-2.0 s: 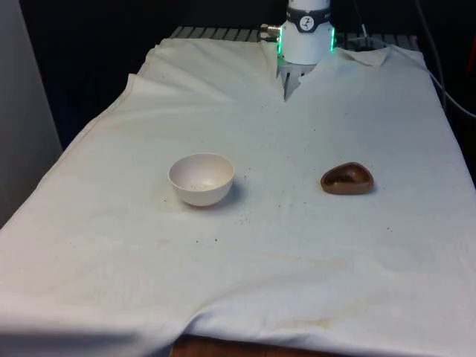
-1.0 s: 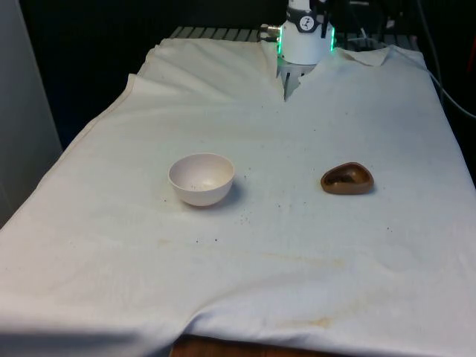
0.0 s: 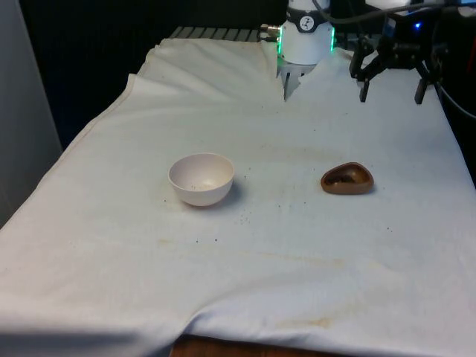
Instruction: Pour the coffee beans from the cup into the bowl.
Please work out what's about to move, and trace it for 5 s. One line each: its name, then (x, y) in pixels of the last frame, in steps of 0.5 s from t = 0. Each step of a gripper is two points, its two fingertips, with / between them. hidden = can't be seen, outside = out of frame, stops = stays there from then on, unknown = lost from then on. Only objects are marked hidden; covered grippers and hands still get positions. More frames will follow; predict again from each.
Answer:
black robot gripper: (362, 101)/(418, 103) (359, 113)/(413, 114) (349, 127)/(402, 127) (348, 148)/(397, 147) (347, 160)/(395, 159) (346, 170)/(394, 169) (347, 177)/(391, 177) (356, 178)/(383, 180) (366, 178)/(374, 181) stops

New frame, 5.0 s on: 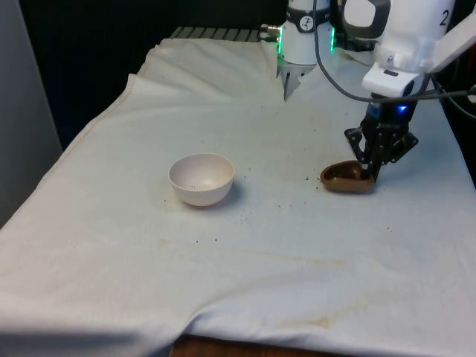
brown wooden cup: (347, 177) (343, 161) (335, 147) (322, 135) (309, 127) (296, 123) (278, 121) (256, 120) (232, 119) (211, 118) (204, 126)
dark coffee beans: (344, 178) (340, 162) hidden hidden hidden hidden hidden hidden hidden hidden hidden
black robot gripper: (364, 177)/(373, 181) (362, 163)/(370, 167) (355, 146)/(364, 152) (343, 133)/(353, 141) (331, 124)/(340, 132) (319, 119)/(329, 127) (300, 115)/(310, 124) (277, 113)/(288, 122) (252, 111)/(263, 120) (231, 110)/(242, 119) (223, 117)/(234, 124)

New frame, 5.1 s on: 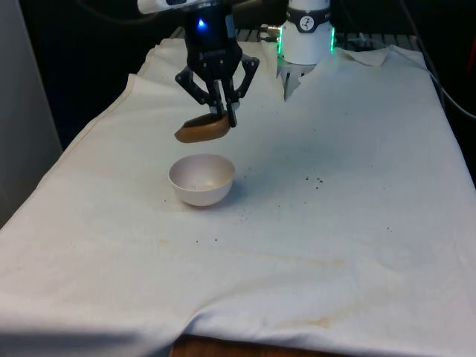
brown wooden cup: (203, 128) (206, 133) (208, 137) (211, 139) (214, 138) (217, 133) (220, 128) (223, 123) (226, 118) (225, 112) (218, 107)
black robot gripper: (222, 118)/(234, 126) (222, 122)/(234, 129) (223, 125)/(235, 131) (224, 126)/(237, 131) (226, 124)/(238, 127) (228, 118)/(240, 120) (230, 112)/(242, 112) (232, 106)/(244, 104) (233, 101)/(243, 97) (231, 94)/(240, 89) (222, 88)/(231, 83)

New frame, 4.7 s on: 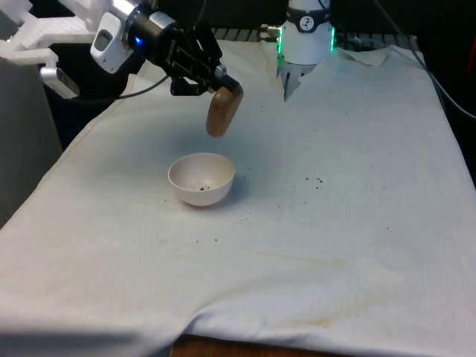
brown wooden cup: (224, 110) (215, 105) (206, 99) (200, 96) (205, 100) (207, 96) (207, 95) (207, 95) (213, 103) (221, 113) (230, 123)
black robot gripper: (229, 91)/(238, 86) (218, 86)/(226, 81) (207, 81)/(215, 75) (199, 78)/(206, 71) (202, 81)/(210, 75) (202, 76)/(209, 69) (202, 75)/(209, 67) (202, 75)/(209, 68) (209, 83)/(217, 76) (219, 94)/(227, 88) (229, 104)/(237, 99)

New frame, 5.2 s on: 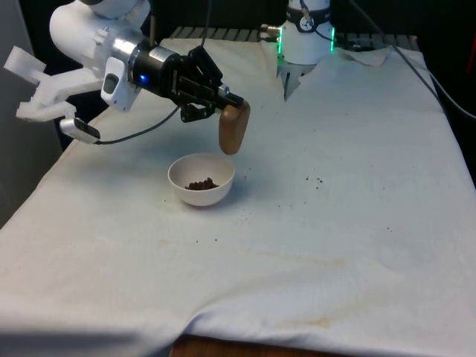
brown wooden cup: (234, 126) (240, 129) (245, 129) (247, 124) (248, 125) (254, 128) (257, 132) (261, 137) (267, 141) (272, 142) (278, 143)
black robot gripper: (234, 108)/(242, 103) (242, 110)/(251, 106) (248, 109)/(257, 105) (251, 105)/(261, 101) (253, 106)/(264, 103) (259, 109)/(270, 107) (263, 115)/(275, 114) (269, 121)/(281, 120) (275, 126)/(288, 127) (282, 127)/(294, 130) (288, 129)/(301, 133)

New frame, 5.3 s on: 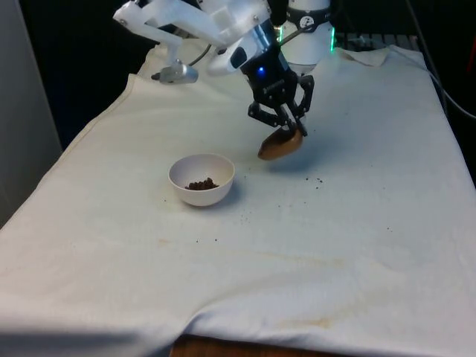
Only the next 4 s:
brown wooden cup: (281, 144) (285, 142) (289, 141) (292, 139) (291, 141) (287, 151) (283, 160) (284, 167) (284, 170)
black robot gripper: (292, 130)/(305, 135) (297, 131)/(310, 136) (303, 132)/(315, 137) (309, 133)/(320, 138) (306, 137)/(318, 141) (304, 148)/(313, 152) (301, 158)/(310, 162) (299, 165)/(311, 168) (290, 165)/(322, 167)

